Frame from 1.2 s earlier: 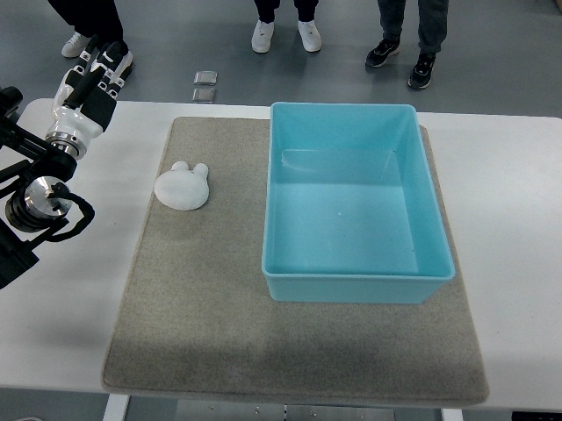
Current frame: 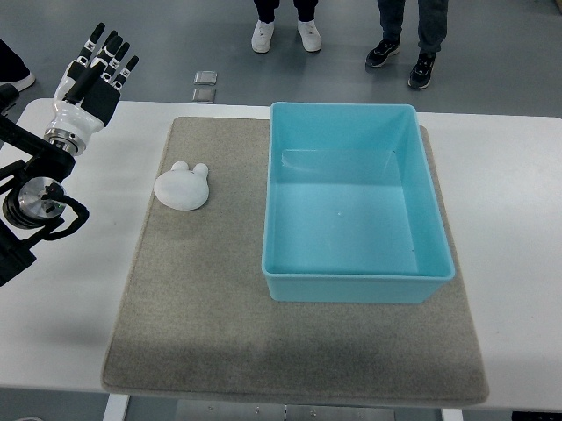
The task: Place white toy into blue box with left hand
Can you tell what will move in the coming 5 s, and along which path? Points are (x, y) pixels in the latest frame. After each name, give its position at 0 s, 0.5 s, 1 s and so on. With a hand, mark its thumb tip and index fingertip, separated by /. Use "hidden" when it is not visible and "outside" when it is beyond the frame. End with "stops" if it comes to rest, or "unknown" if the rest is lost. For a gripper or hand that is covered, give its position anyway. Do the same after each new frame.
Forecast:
white plush toy: (182, 187) (182, 187) (182, 187) (182, 187) (182, 187) (182, 187) (182, 187) (180, 186) (182, 169) (241, 117) (332, 193)
left robot hand: (102, 65)/(102, 25) (141, 80)/(130, 36) (154, 125)/(152, 66) (144, 184)/(166, 113) (157, 205)/(186, 141) (176, 217)/(206, 159) (173, 215)/(202, 169) (172, 208)/(196, 173) (178, 182)/(194, 155) (235, 132)/(253, 100) (319, 205)/(350, 182)

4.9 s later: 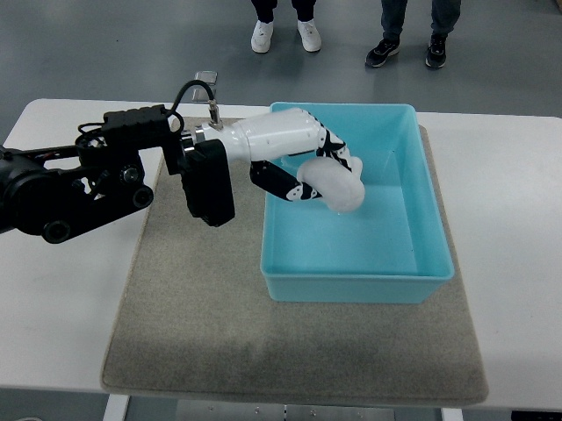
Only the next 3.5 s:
white plush toy: (332, 182) (330, 226) (346, 233) stops
left robot hand: (321, 195)/(350, 170) (315, 238)/(351, 218) (322, 191)/(368, 108) (254, 39)/(232, 0) (151, 16)/(122, 6) (118, 32)/(100, 40) (110, 35)/(94, 45) (107, 32)/(92, 40)

